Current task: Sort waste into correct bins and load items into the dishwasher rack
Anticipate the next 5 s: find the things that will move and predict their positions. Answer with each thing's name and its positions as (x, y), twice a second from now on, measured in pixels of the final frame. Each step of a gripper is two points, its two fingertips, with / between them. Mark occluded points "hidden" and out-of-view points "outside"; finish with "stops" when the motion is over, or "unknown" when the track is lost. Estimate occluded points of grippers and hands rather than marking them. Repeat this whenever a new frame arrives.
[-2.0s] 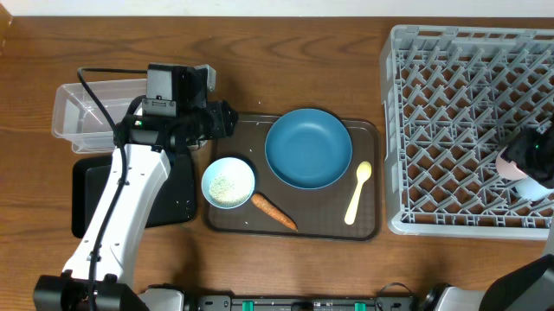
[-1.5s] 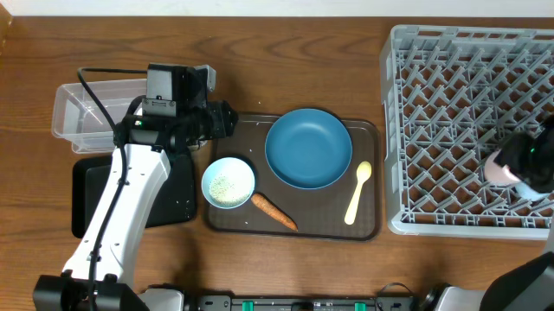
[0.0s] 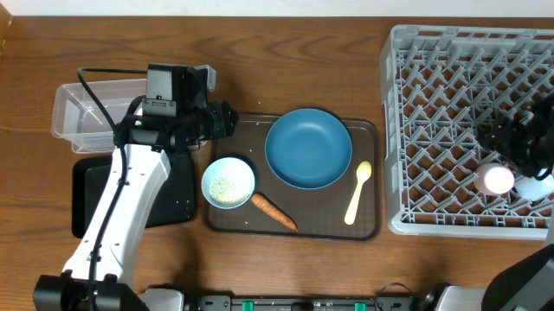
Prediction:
dark blue plate: (308, 149) (308, 149) (308, 149) (307, 148) (306, 148) (305, 148) hidden hidden hidden (547, 78) (547, 81)
robot's left gripper: (220, 117)/(236, 115) (229, 125)/(246, 124) (202, 144)/(220, 142) (197, 144)/(215, 142) stops
robot's right gripper: (477, 138)/(504, 156) (391, 106)/(419, 103) (336, 111)/(366, 102) (340, 127)/(359, 123) (346, 134)/(346, 134) (351, 108)/(351, 108) (484, 38)/(484, 38) outside outside outside outside

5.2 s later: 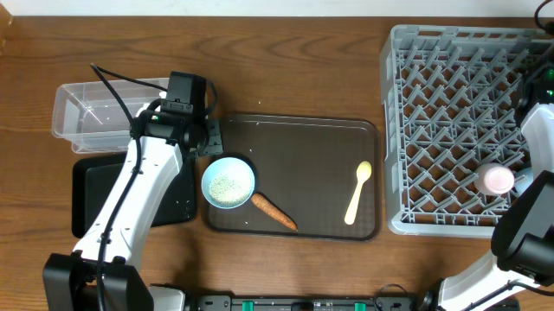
robot's right gripper: outside outside (549, 79)/outside (539, 66)/outside (440, 94)/(480, 89) (345, 134)/(380, 126) (338, 162)/(375, 160) (341, 173)/(378, 175) (341, 166)/(372, 169) (347, 169)/(370, 170) (353, 174)/(366, 174)

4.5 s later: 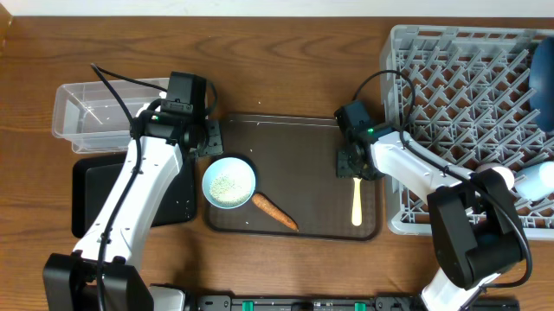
yellow spoon: (357, 193) (357, 193) (357, 194) (357, 197) (367, 177) (382, 159) (407, 157) (416, 162) (409, 170) (406, 171) (404, 167)
robot's left gripper: (196, 142)/(215, 140) (196, 143)/(215, 141) (196, 143)/(215, 141) (196, 143)/(215, 141) (196, 143)/(215, 141) (196, 143)/(215, 141) (196, 144)/(215, 141) (196, 144)/(215, 142) (196, 144)/(215, 141) (198, 144)/(217, 142) (222, 151)/(241, 150)
robot's right gripper: (347, 170)/(369, 170) (353, 174)/(366, 174) (353, 173)/(365, 173) (353, 177)/(367, 176) (359, 157)/(372, 156) (387, 134)/(401, 135) (420, 125)/(434, 127) (417, 140)/(431, 141) (405, 150)/(427, 151) (402, 127)/(432, 129) (395, 118)/(428, 120)

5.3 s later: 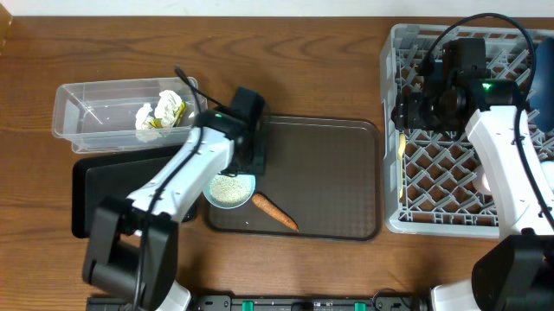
light blue bowl: (229, 182) (229, 182) (228, 174) (227, 168) (226, 167) (225, 166) (205, 165) (168, 164) (154, 162) (149, 160) (144, 158)
white rice: (228, 188) (228, 188) (228, 181) (228, 175) (227, 175) (226, 174) (206, 172) (169, 168) (156, 175) (151, 185) (146, 194)
robot's left gripper: (242, 167)/(259, 168) (249, 175)/(266, 177) (253, 175)/(260, 176) (252, 169)/(253, 169) (252, 168)/(253, 168) (251, 169)/(252, 169) (234, 156)/(235, 157) (184, 147)/(185, 147) (148, 151)/(148, 150) (138, 157)/(139, 157) (139, 155)/(139, 155)

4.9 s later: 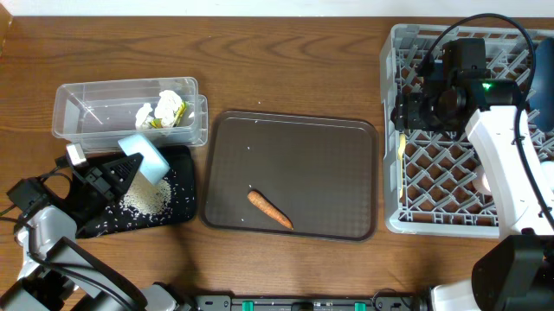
light blue bowl: (145, 158) (143, 160) (135, 154) (127, 153) (122, 152) (123, 152) (129, 151) (151, 136) (174, 122) (195, 112) (215, 120)
robot's left gripper: (139, 156)/(139, 155) (138, 155)/(138, 155) (132, 152)/(132, 152) (121, 152)/(121, 152) (112, 147)/(112, 146) (111, 146)/(110, 145) (108, 144)/(108, 143) (111, 139)/(111, 138) (138, 123)/(138, 123) (216, 107)/(216, 107) (251, 121)/(252, 121)

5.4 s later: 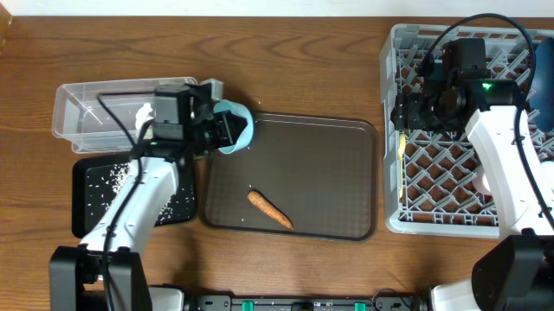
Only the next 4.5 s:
light blue bowl: (230, 126) hidden hidden (302, 145) (302, 145) (302, 145) (309, 139) (318, 131) hidden (516, 59)
robot's left gripper: (246, 122)/(246, 122) (287, 139)/(288, 140) (311, 153)/(317, 156) (251, 142)/(268, 145) (222, 157)/(239, 157) stops
robot's right gripper: (394, 119)/(429, 120) (394, 119)/(429, 120) (393, 116)/(428, 118) (353, 103)/(386, 100) (317, 137)/(336, 132) (322, 141)/(328, 140) (325, 142)/(325, 142) (349, 116)/(349, 116) (498, 33)/(498, 33) (530, 57)/(530, 57)

